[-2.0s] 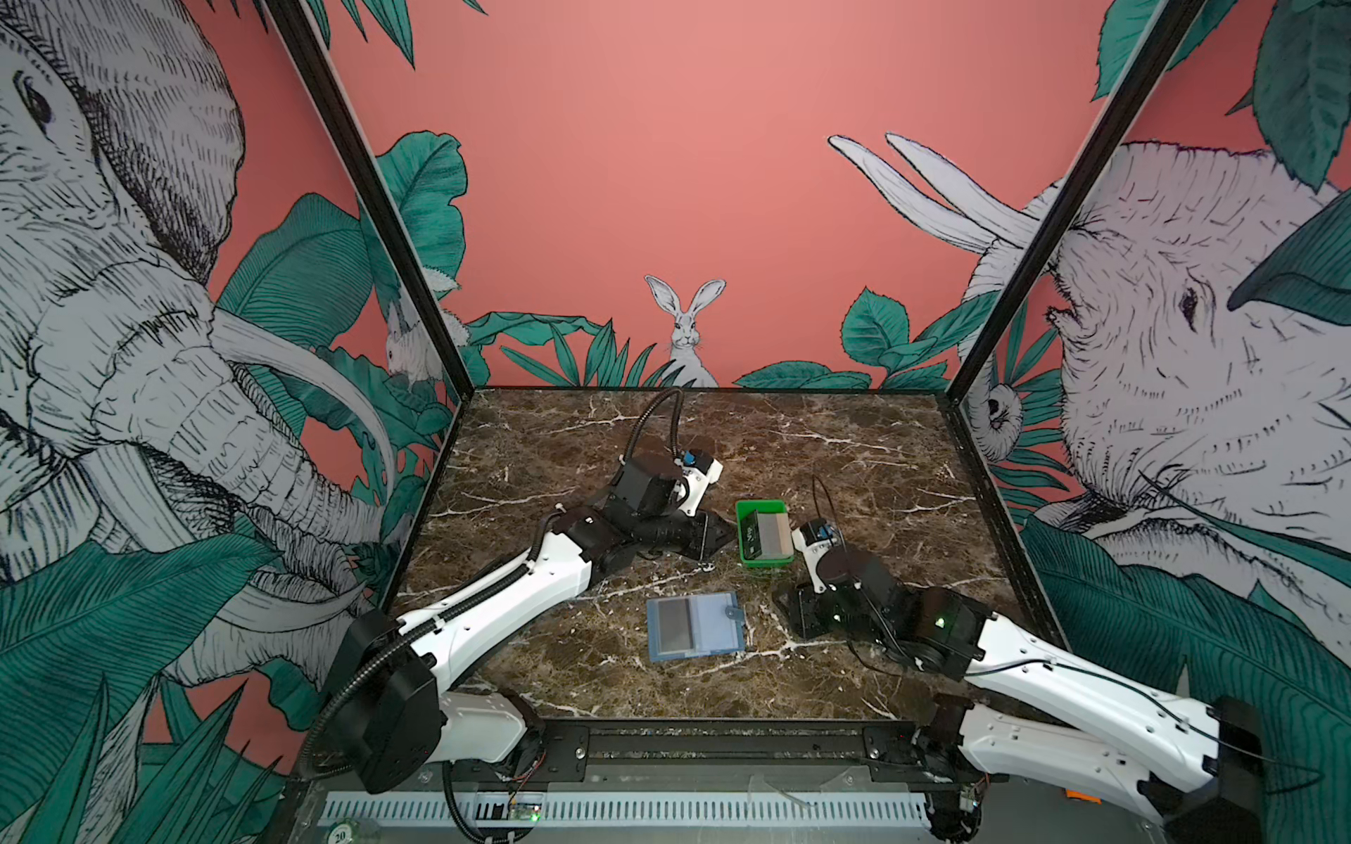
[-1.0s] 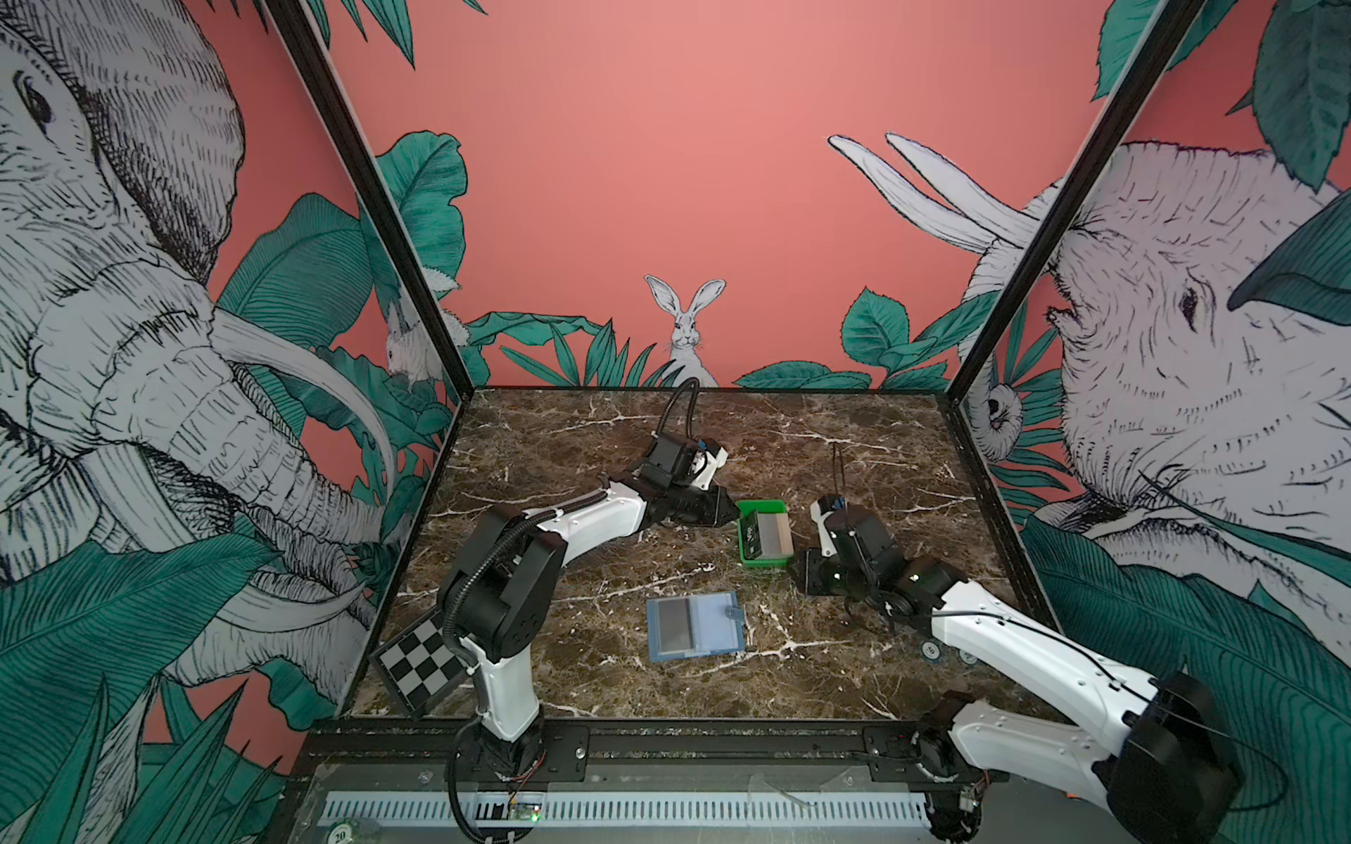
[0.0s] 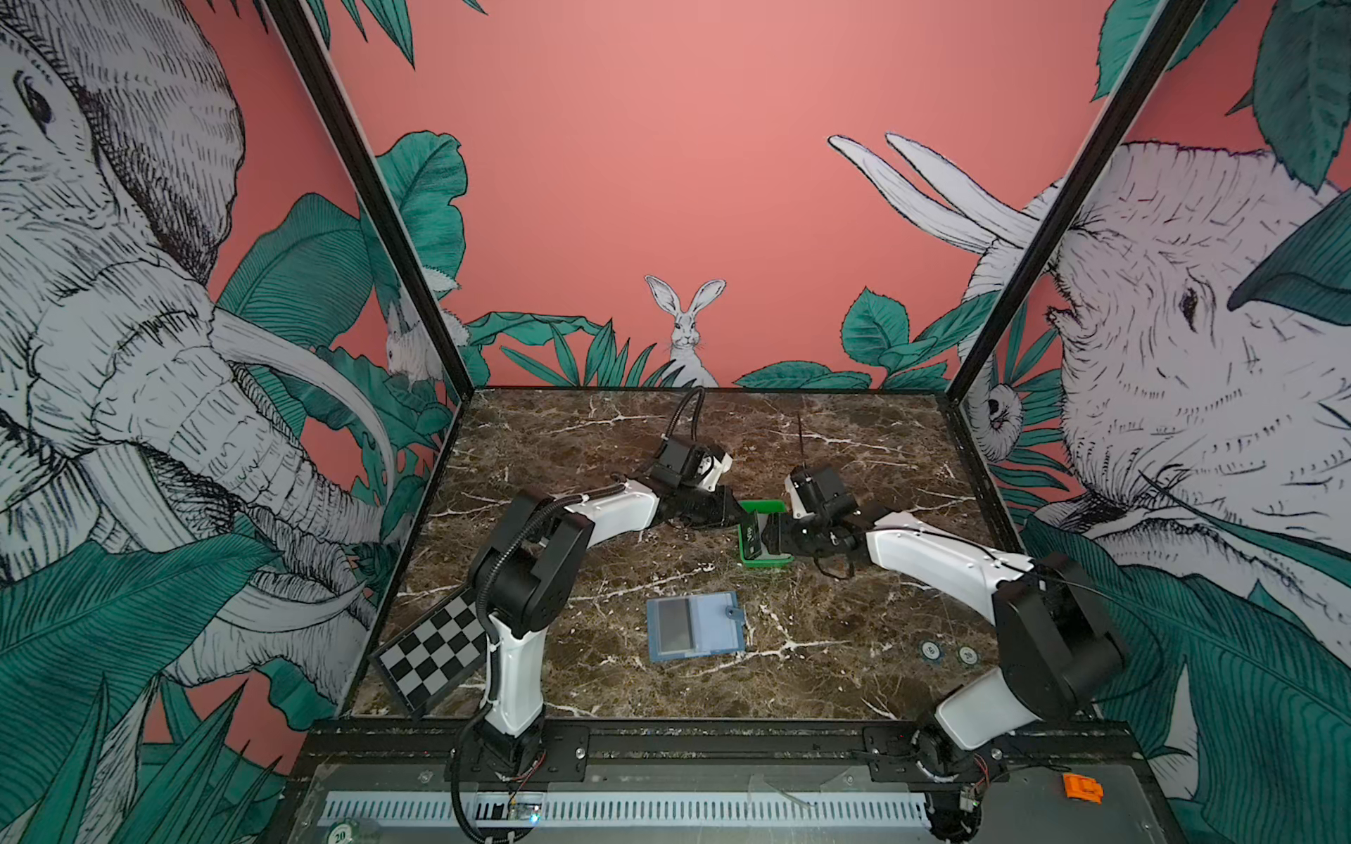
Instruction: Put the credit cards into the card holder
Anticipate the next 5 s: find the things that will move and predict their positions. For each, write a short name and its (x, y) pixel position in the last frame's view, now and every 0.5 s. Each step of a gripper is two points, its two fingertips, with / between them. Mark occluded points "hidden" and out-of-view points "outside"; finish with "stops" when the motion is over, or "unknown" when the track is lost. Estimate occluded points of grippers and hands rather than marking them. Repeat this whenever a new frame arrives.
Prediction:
robot's left gripper: (748, 517)/(752, 516) (750, 519)/(754, 518) (751, 525)/(755, 524) (756, 530)/(760, 529) (756, 532)/(759, 532) (757, 533)/(759, 533) (758, 534)/(760, 534) stops

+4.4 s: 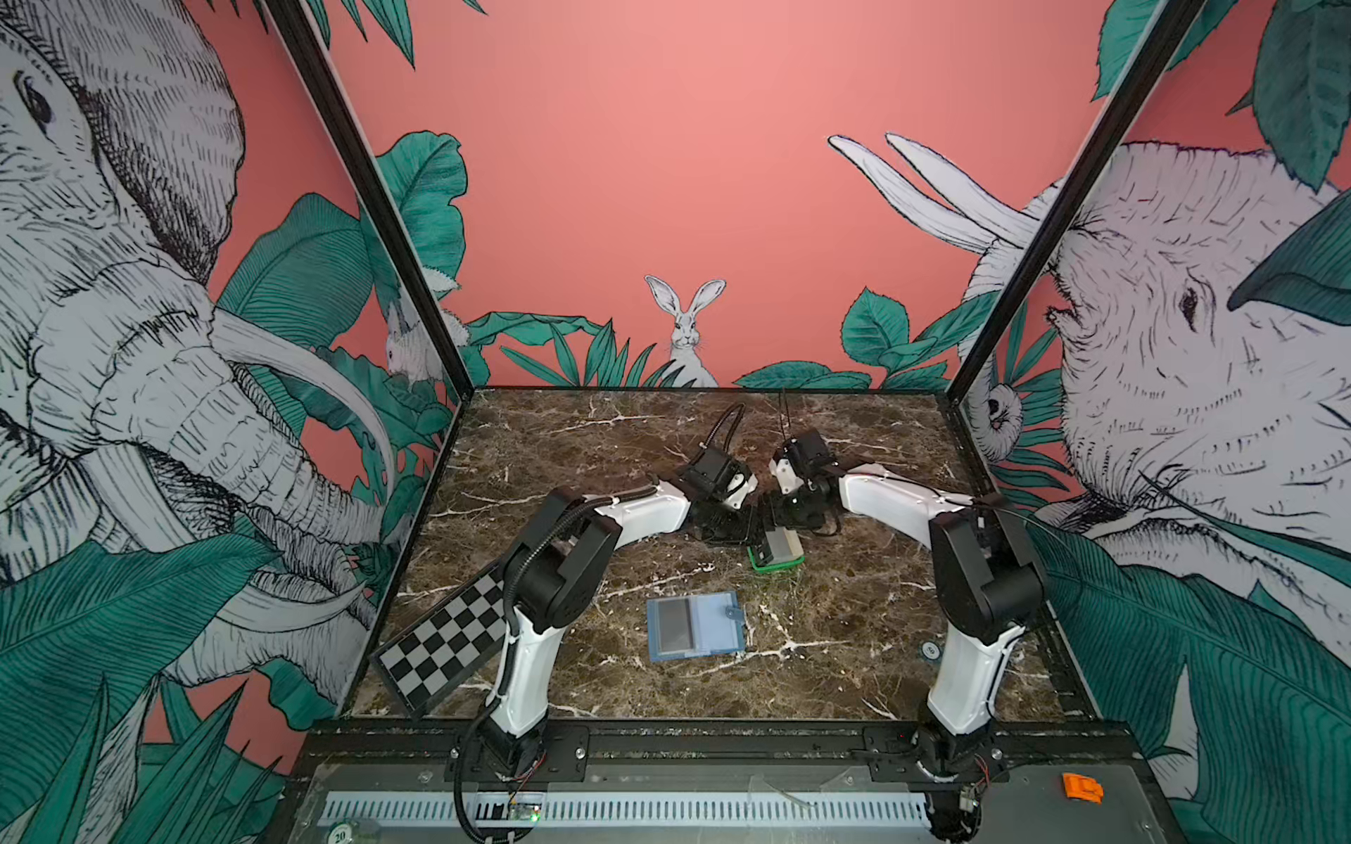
robot's right gripper: (756, 523)/(785, 522) (762, 522)/(793, 520) (769, 520)/(801, 518) (774, 504)/(793, 505) (769, 506)/(777, 507) (770, 509)/(776, 509) (772, 510)/(773, 510) stops

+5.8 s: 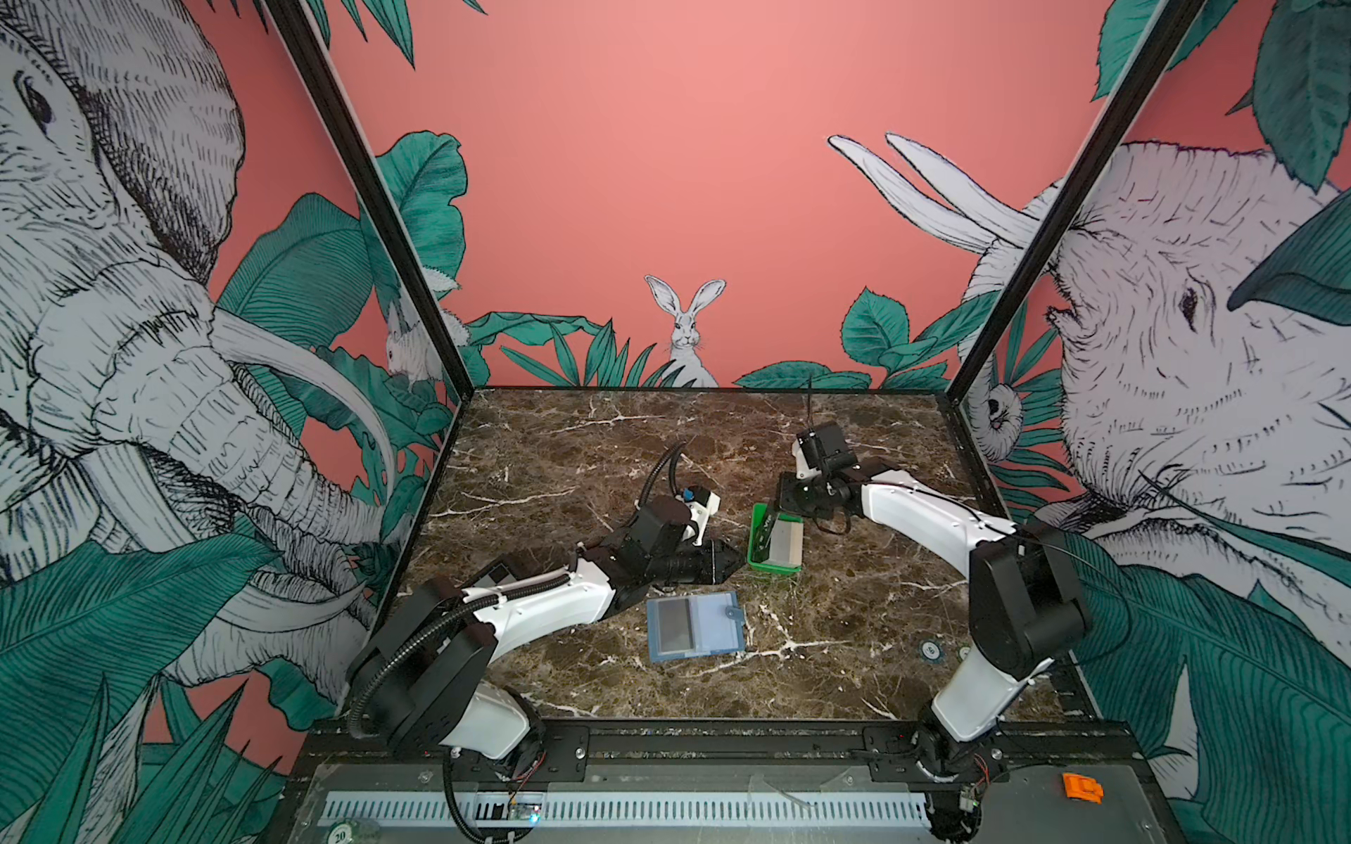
robot's right gripper: (778, 502)/(779, 502) (772, 503)/(780, 505) (766, 509)/(773, 511) (762, 513)/(768, 514) (767, 514)/(774, 515) (769, 511)/(776, 512) (764, 513)/(771, 514) (760, 506)/(767, 506) (753, 507)/(760, 507) (753, 516)/(760, 516) (758, 526)/(759, 526)

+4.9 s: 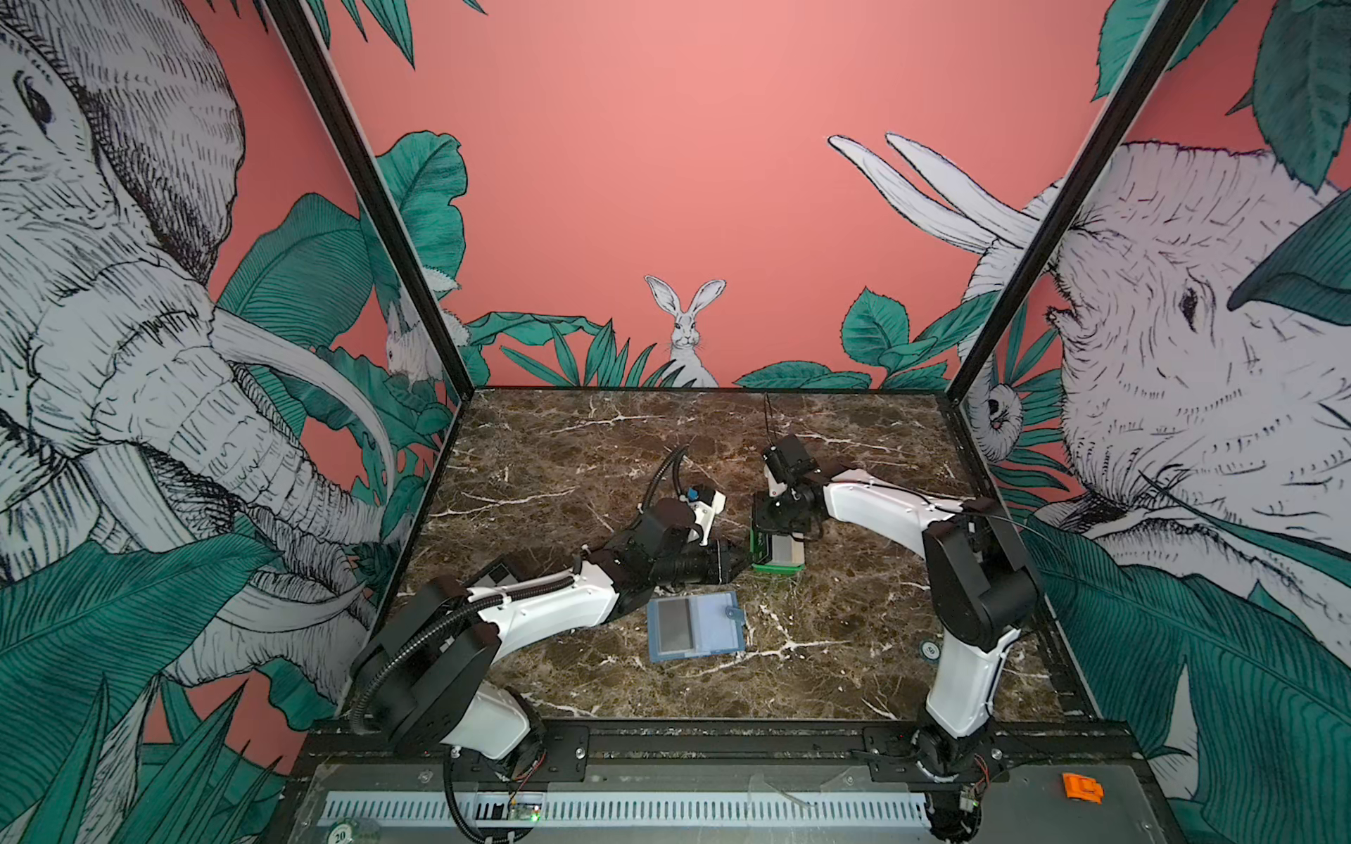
black VIP credit card: (764, 542) (761, 546) (762, 544) (771, 560) (763, 573) (753, 581) (752, 576) (760, 576) (752, 574) (749, 570) (727, 578)
robot's left gripper: (749, 560)/(757, 559) (749, 560)/(756, 560) (733, 572)/(740, 573) (710, 585)/(718, 587) (713, 602)/(722, 603) (725, 607)/(733, 611) (728, 603)/(733, 606) (728, 602)/(732, 603) (736, 596)/(738, 595) (741, 591)/(741, 591) (726, 596)/(726, 596)
robot's right gripper: (759, 525)/(761, 525) (749, 531)/(751, 531) (758, 527)/(760, 527) (767, 544)/(768, 544) (761, 563)/(763, 563) (754, 565)/(754, 566) (751, 559)/(751, 560) (766, 560)/(767, 561) (756, 557)/(756, 558) (752, 554)/(752, 555) (750, 572)/(758, 576)

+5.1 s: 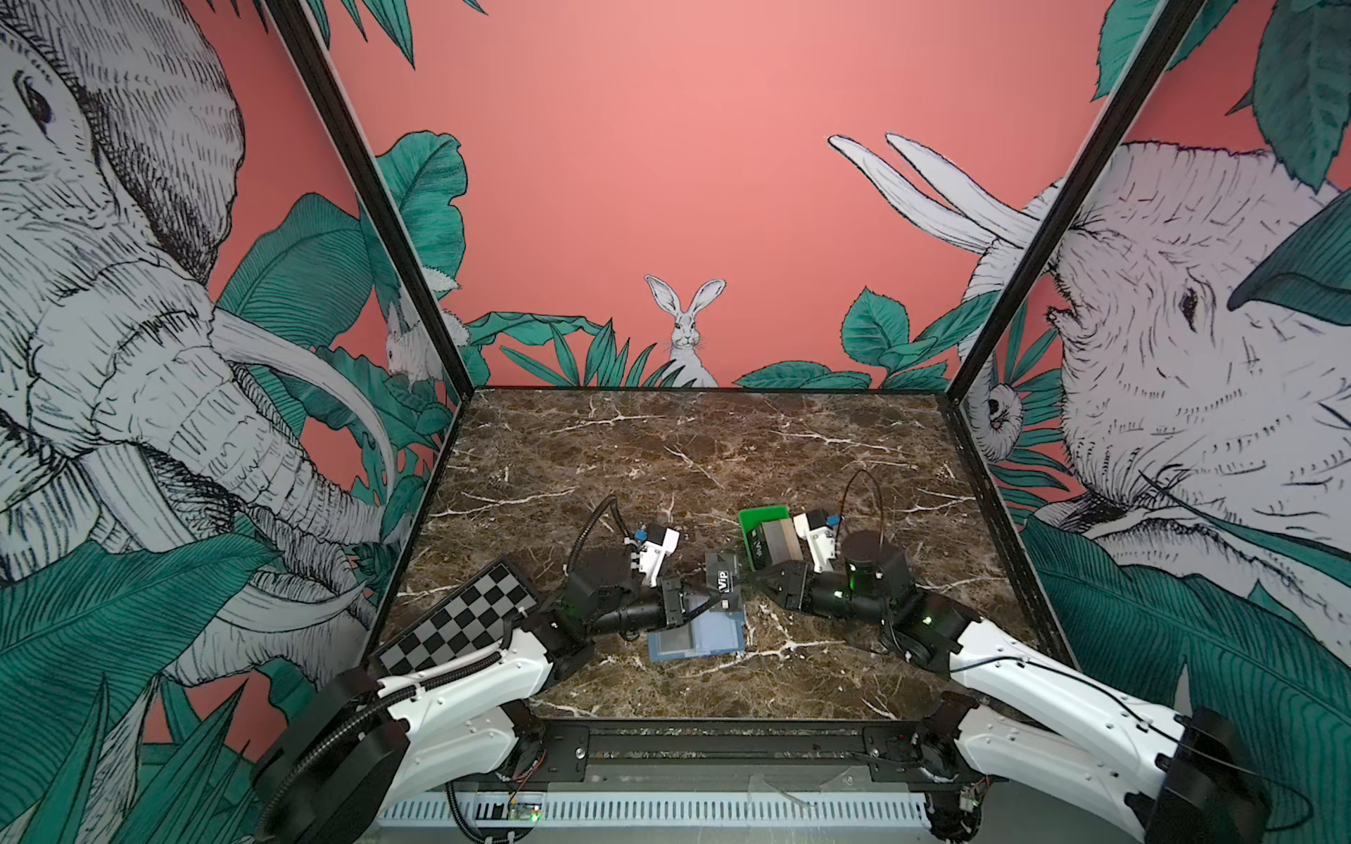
black VIP credit card: (722, 580) (699, 610) (691, 617) stops
robot's left gripper: (720, 600)/(720, 600) (698, 623)/(698, 623) (692, 628)/(692, 628) (688, 634)/(688, 634) (686, 636)/(686, 636) (686, 635)/(686, 635) (688, 633)/(688, 633) (690, 633)/(690, 633) (691, 635)/(691, 635) (688, 641)/(691, 639) (682, 643)/(690, 638)
robot's right gripper: (750, 579)/(759, 582) (750, 609)/(762, 608) (743, 620)/(751, 620) (739, 636)/(744, 636) stops

